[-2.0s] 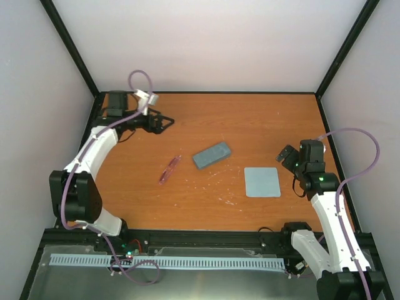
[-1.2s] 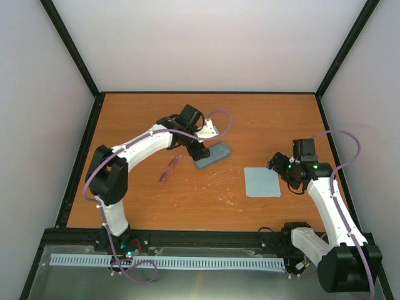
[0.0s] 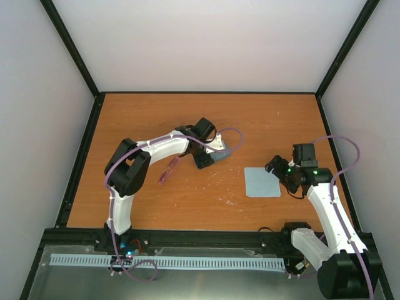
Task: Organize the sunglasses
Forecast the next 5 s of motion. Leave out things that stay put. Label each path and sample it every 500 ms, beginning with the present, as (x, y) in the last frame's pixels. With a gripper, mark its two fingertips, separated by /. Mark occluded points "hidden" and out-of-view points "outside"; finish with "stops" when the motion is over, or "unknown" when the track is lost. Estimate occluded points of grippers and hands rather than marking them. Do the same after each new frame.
grey glasses case with green lining: (212, 155) (212, 156) (220, 152) (241, 137) (242, 127) (242, 127) (242, 129) (242, 131) (242, 134) (242, 136) (241, 137)
robot's left gripper: (204, 150)/(210, 165) (203, 152)/(208, 167) (210, 149)/(215, 163) (232, 138)/(231, 144) (235, 133)/(230, 135) (235, 133)/(230, 135) (235, 134)/(230, 137) (235, 134)/(231, 139) (234, 132)/(232, 140) (232, 131)/(231, 141) (225, 121)/(227, 134)
robot's right gripper: (267, 166)/(284, 180) (267, 166)/(284, 181) (263, 163)/(280, 177) (259, 145)/(269, 150) (259, 129)/(269, 133) (245, 130)/(253, 131) (241, 129)/(246, 129) (240, 131)/(246, 132) (241, 134)/(247, 135) (242, 138)/(249, 140) (243, 142)/(248, 142)

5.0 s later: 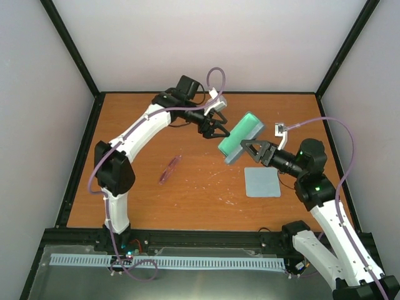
grey glasses case with green lining: (241, 137) (238, 128) (234, 123) (234, 120) (233, 119) (233, 120) (220, 126) (209, 150) (210, 146) (215, 149) (218, 151)
robot's left gripper: (225, 121)/(227, 134) (198, 115)/(196, 116) (209, 121)/(205, 126) (213, 126)/(211, 131) (214, 127)/(214, 129) (214, 124)/(214, 126) (201, 120)/(202, 123) (194, 140)/(194, 143) (198, 135)/(198, 138) (203, 137)/(203, 140) (207, 138)/(207, 145)
robot's right gripper: (243, 142)/(248, 142) (242, 135)/(245, 133) (238, 131)/(241, 129) (238, 127)/(240, 125) (236, 128)/(238, 125) (237, 129)/(241, 126) (259, 156)/(271, 156) (262, 157)/(277, 163) (261, 154)/(276, 160) stops

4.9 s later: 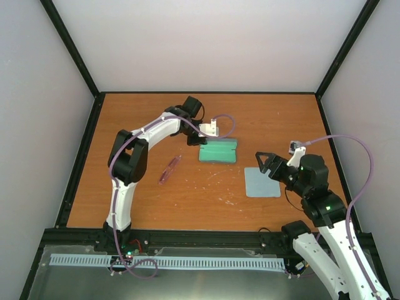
robot's left gripper: (206, 138)/(206, 144) (206, 132)/(207, 147) (225, 111)/(226, 119) (242, 159)/(243, 164) (245, 158)/(247, 162) (246, 161)/(247, 165) (246, 162)/(248, 167) (245, 165)/(247, 169) (247, 170)/(248, 174) (247, 168)/(249, 172) (248, 165)/(250, 169)
robot's right gripper: (257, 153)/(272, 159) (263, 155)/(278, 162) (282, 174)/(291, 180) (277, 165)/(284, 168) (275, 168)/(282, 170) (274, 170)/(279, 171) (273, 169)/(277, 169) stops

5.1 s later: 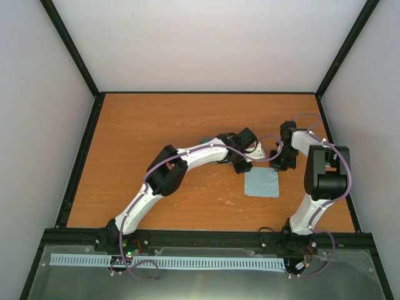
robot's left gripper: (247, 166)/(249, 171) (248, 168)/(248, 169) (248, 169)/(248, 169) (246, 167)/(246, 167) (248, 165)/(248, 165) (246, 173)/(246, 173) (247, 178)/(247, 178) stops

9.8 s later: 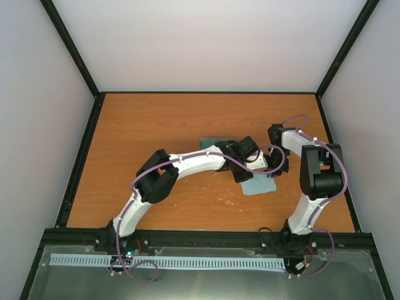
robot's left gripper: (248, 176)/(248, 176) (248, 175)/(248, 175) (249, 174)/(249, 174) (246, 177)/(246, 177) (249, 186)/(249, 186) (244, 192)/(244, 192) (244, 188)/(246, 198) (236, 159)/(237, 162) (232, 174)/(233, 176) (237, 176)/(237, 177) (236, 174)/(236, 175)
robot's right gripper: (268, 176)/(271, 177) (270, 177)/(271, 177) (272, 168)/(273, 169) (274, 174)/(274, 175) (274, 182)/(274, 183) (271, 181)/(273, 181) (271, 180)/(274, 180) (276, 171)/(281, 172) (271, 174)/(278, 176) (267, 173)/(272, 175) (270, 176)/(274, 177)

